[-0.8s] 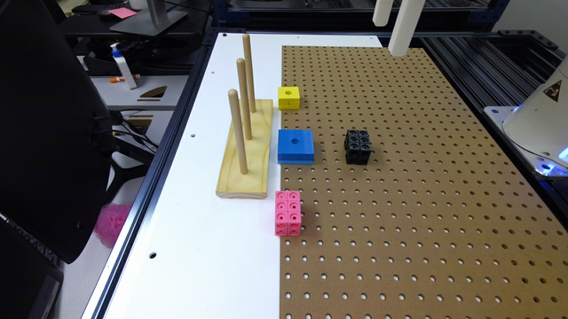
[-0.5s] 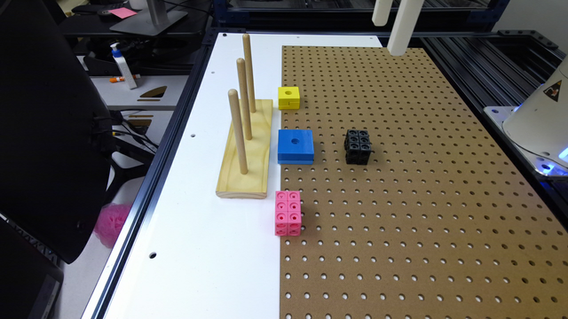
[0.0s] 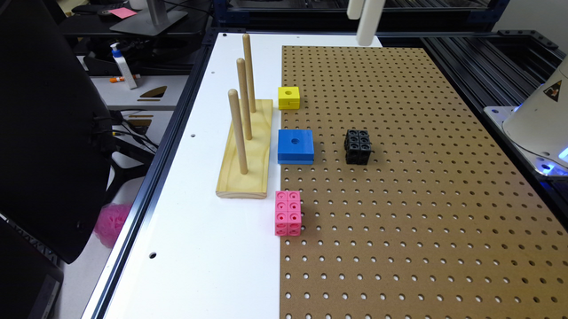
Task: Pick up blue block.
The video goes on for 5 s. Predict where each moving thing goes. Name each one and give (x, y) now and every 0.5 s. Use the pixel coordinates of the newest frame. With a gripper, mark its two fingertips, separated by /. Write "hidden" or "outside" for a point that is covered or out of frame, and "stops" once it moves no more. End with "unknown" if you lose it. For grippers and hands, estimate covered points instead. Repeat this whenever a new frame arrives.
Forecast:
blue square block: (296, 146) (296, 146) (296, 146) (296, 146) (296, 146) (296, 146) (296, 146) (296, 146) (296, 145) (296, 140) (296, 118)
white robot gripper: (364, 43)/(353, 17) (334, 43)/(327, 17) (325, 80)/(319, 51) (317, 116)/(312, 84) (312, 138)/(310, 106) (304, 140)/(301, 108) (297, 154)/(296, 122) (293, 164)/(293, 131) (292, 165)/(292, 134) (293, 161)/(293, 133) (294, 139)/(294, 111)

